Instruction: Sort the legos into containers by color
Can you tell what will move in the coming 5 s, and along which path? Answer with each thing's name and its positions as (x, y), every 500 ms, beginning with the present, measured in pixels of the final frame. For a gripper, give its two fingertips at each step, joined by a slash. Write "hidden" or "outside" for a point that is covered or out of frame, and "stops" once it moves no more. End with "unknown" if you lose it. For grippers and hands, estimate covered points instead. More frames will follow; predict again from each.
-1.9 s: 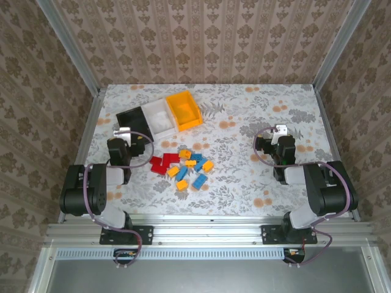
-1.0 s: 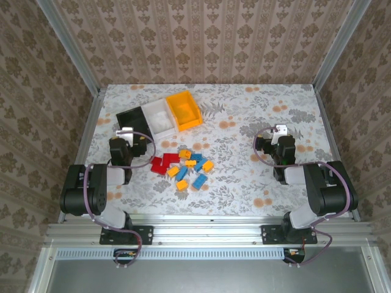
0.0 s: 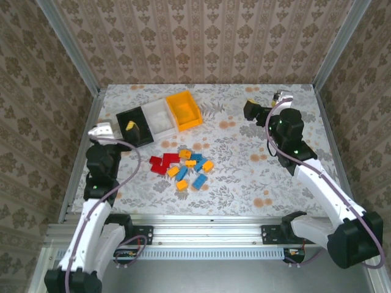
black bin: (135, 127) (135, 127) (135, 127) (136, 123) (149, 128) (165, 127) (175, 121) stops
white bin: (159, 119) (159, 119) (159, 119) (161, 116) (175, 121) (193, 125) (202, 122) stops
yellow bin: (184, 110) (184, 110) (184, 110) (186, 109) (201, 114) (219, 123) (229, 122) stops
robot's left gripper: (106, 126)/(130, 123) (107, 163)/(122, 150) (117, 159)/(132, 147) (119, 164)/(134, 151) (120, 157)/(135, 144) (125, 144)/(139, 131) (128, 141)/(143, 130) (131, 146)/(147, 135) stops
robot's right gripper: (249, 101)/(271, 103) (194, 114)/(205, 113) (195, 111)/(205, 110) (200, 114)/(201, 114) (215, 121)/(216, 121) (233, 132)/(234, 132) (241, 130)/(244, 131) (228, 127)/(242, 125) (205, 166)/(219, 159) (204, 168)/(216, 161) (208, 168)/(216, 163)

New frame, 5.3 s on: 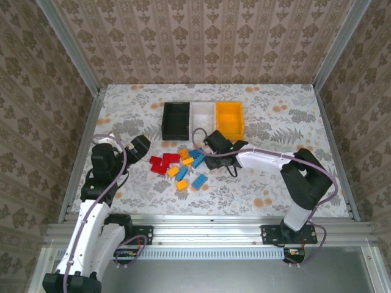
robot's left gripper: (133, 150)/(147, 139) (146, 155)/(157, 143) (149, 156)/(160, 144) (150, 156)/(161, 144) (141, 165)/(153, 151) (140, 171)/(152, 156) (141, 170)/(152, 156) (141, 169)/(152, 155) (147, 171)/(158, 157) (156, 163)/(169, 150) (150, 161)/(163, 148)
robot's right gripper: (210, 161)/(219, 157) (223, 113)/(232, 112) (223, 116)/(235, 115) (223, 117)/(236, 116) (191, 151)/(200, 147) (180, 155)/(191, 150) (181, 154)/(190, 149) (185, 153)/(190, 150) (214, 117)/(220, 116) (223, 116)/(232, 115) (213, 122)/(224, 119)

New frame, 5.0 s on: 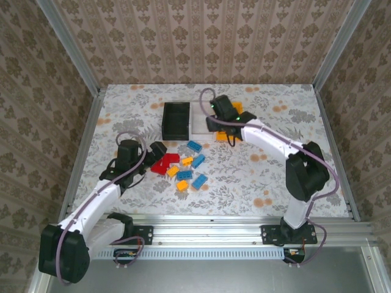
blue lego brick: (198, 161) (198, 162) (204, 172) (205, 173) hidden hidden hidden (202, 126) stops
robot's left gripper: (150, 161)/(163, 148) (148, 166)/(161, 153) (146, 166)/(159, 153) (146, 167)/(159, 154) stops
robot's right gripper: (212, 122)/(223, 120) (197, 153)/(210, 151) (202, 158)/(211, 158) (197, 163)/(210, 161) (202, 175)/(212, 171) (205, 169)/(210, 167) (201, 119)/(207, 118) (200, 120)/(211, 117) (195, 186)/(208, 176) (205, 191)/(218, 180) (196, 183)/(208, 172)

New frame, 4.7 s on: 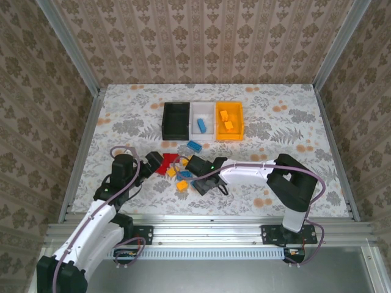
blue lego brick: (198, 184) hidden hidden hidden hidden hidden (196, 128) stops
blue lego brick: (185, 175) (182, 173) (181, 172) (181, 170) (181, 170) (181, 170) (184, 172) (199, 183) (213, 193) (224, 201) hidden
robot's left gripper: (147, 169)/(160, 157) (147, 169)/(160, 157) (147, 169)/(160, 157) (147, 169)/(160, 157) (159, 170)/(172, 158) (165, 157)/(177, 147) (155, 158)/(168, 148) (146, 166)/(158, 154) (147, 168)/(159, 156) (162, 171)/(175, 162) (165, 169)/(178, 162)
robot's right gripper: (202, 186)/(215, 175) (193, 182)/(204, 170) (187, 181)/(194, 170) (196, 182)/(200, 176) (199, 130)/(205, 127) (196, 123)/(205, 118) (191, 139)/(204, 135) (181, 165)/(196, 163) (192, 164)/(208, 161) (220, 198)/(239, 191) (223, 208)/(241, 199)

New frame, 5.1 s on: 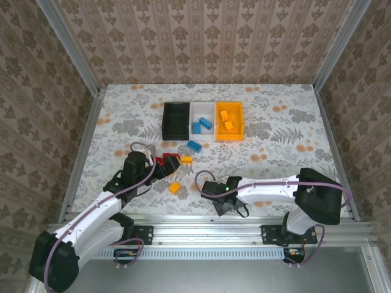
yellow lego brick: (175, 187) (175, 187) (175, 187) (175, 187) (175, 187) hidden hidden hidden (224, 121) stops
blue lego brick: hidden (226, 200) hidden (206, 128) stops
robot's left gripper: (165, 169)/(178, 161) (164, 168)/(178, 161) (160, 167)/(175, 159) (149, 170)/(163, 160) (146, 172)/(160, 161) (135, 175)/(145, 158) (140, 174)/(149, 158) (158, 167)/(170, 154) (148, 167)/(161, 152) (145, 162)/(154, 149) (149, 164)/(156, 153)
robot's right gripper: (224, 207)/(241, 198) (223, 195)/(228, 193) (208, 152)/(213, 151) (197, 124)/(207, 121) (175, 159)/(190, 151) (172, 193)/(183, 183) (178, 182)/(184, 177) (224, 113)/(231, 112) (223, 116)/(236, 114) (210, 133)/(224, 129) (225, 141)/(238, 139)

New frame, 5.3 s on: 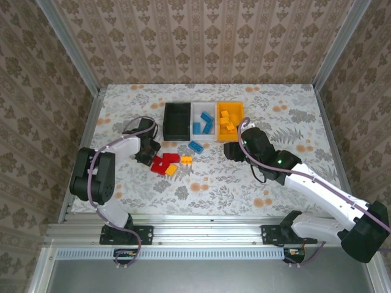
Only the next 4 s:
red lego brick: (157, 160) (158, 159) (157, 158) (162, 140) (176, 119) (178, 126) stops
robot's left gripper: (150, 161)/(155, 152) (153, 160)/(160, 151) (154, 159)/(157, 155) (153, 142)/(158, 138) (175, 111)/(181, 110) (171, 121)/(182, 120) (161, 131)/(177, 129) (148, 187)/(157, 176) (148, 179)/(152, 166)
robot's right gripper: (227, 146)/(241, 143) (229, 148)/(243, 146) (231, 148)/(246, 146) (224, 158)/(244, 154) (224, 160)/(245, 157) (227, 159)/(247, 156) (224, 162)/(244, 158) (214, 171)/(234, 166) (214, 169)/(234, 164)

